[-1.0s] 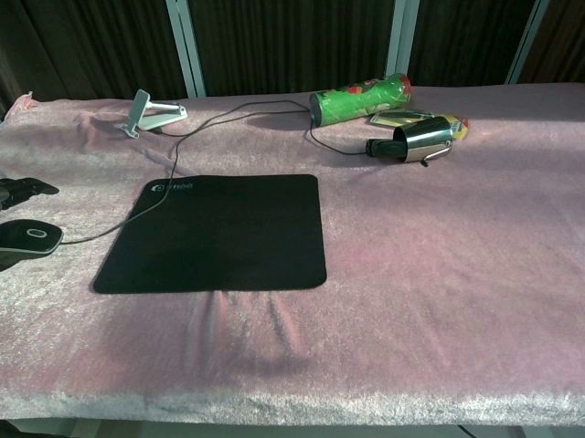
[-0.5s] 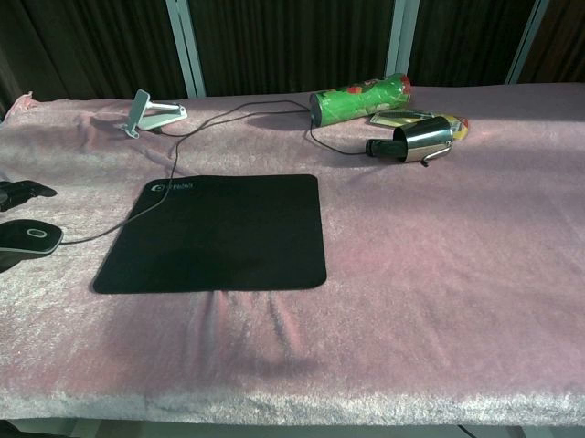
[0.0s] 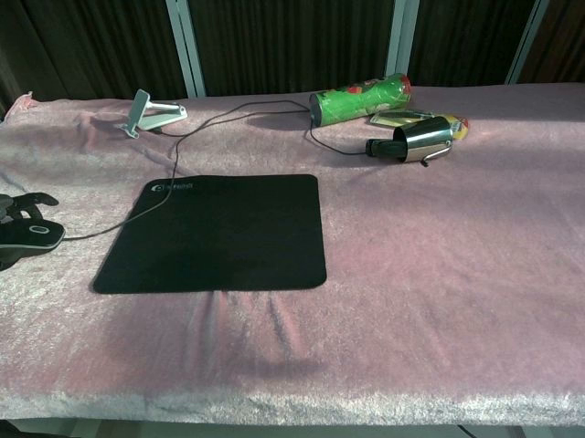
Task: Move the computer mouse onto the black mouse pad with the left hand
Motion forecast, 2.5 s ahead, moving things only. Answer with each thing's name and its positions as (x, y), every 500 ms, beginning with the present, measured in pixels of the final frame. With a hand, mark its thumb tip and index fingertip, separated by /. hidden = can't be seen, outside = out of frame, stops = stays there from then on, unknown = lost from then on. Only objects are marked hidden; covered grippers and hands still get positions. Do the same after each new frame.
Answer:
black wired computer mouse: (26, 236) (80, 231) (186, 222) (238, 206) (238, 231) (238, 231)
left robot hand: (18, 258)/(41, 221) (73, 253)/(96, 215) (185, 242)/(208, 204) (240, 227)/(261, 185) (207, 267)/(239, 189) outside

